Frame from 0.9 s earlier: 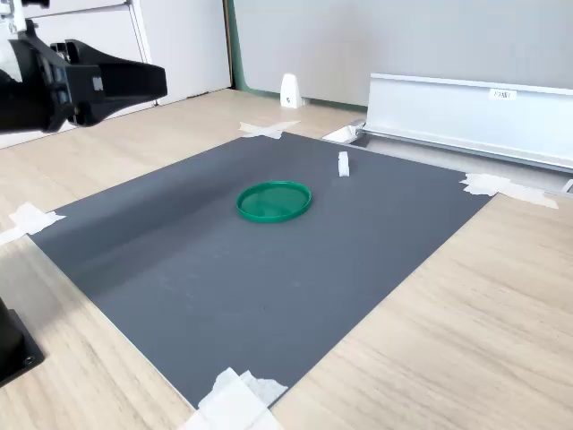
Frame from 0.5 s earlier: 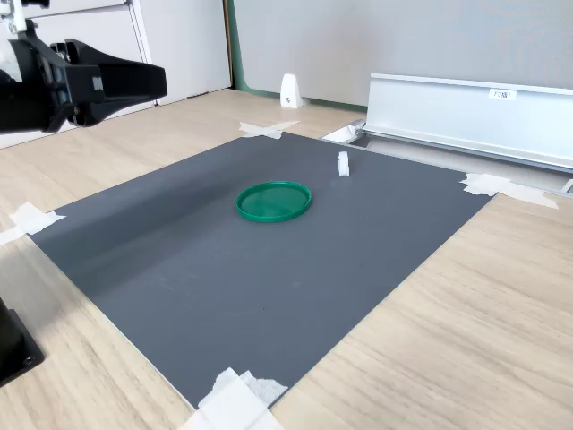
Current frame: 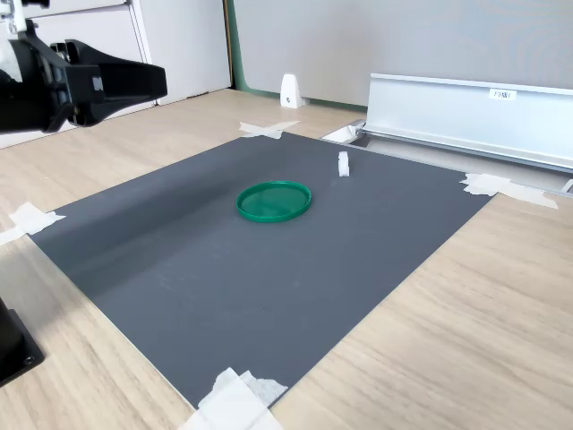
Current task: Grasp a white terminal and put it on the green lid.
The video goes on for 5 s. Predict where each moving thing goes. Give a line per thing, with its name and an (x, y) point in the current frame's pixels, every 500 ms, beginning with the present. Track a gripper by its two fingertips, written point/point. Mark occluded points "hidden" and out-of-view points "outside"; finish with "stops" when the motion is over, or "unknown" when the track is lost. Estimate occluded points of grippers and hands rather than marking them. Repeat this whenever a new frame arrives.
white terminal block: (344, 164) (344, 164) (344, 164) (344, 164) (344, 164) (344, 164) (344, 164) (344, 164) (344, 164) (327, 165) (304, 173)
black robot gripper: (163, 81)/(167, 82) (163, 81)/(167, 82) (163, 70)/(167, 72) (173, 97)/(178, 98) (226, 130)/(233, 131) (270, 110)/(292, 113) (305, 122)/(349, 128) (313, 150)/(360, 158) (322, 164)/(357, 171) (320, 171)/(335, 173) (296, 178)/(311, 181)

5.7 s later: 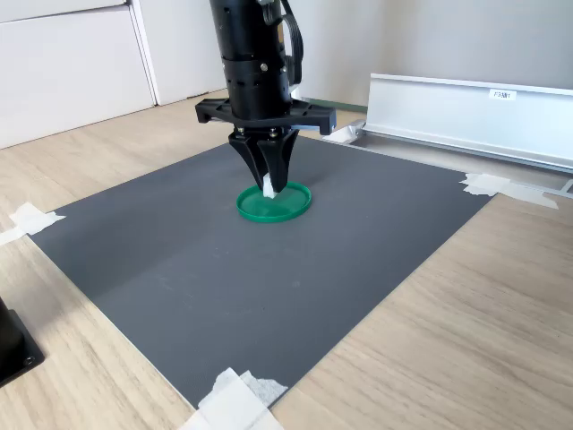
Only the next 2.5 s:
black robot gripper: (263, 188)/(278, 191) (264, 193)/(282, 196) (266, 168)/(301, 173) (286, 79)/(294, 78) (212, 46)/(216, 47) (183, 77)/(186, 79)

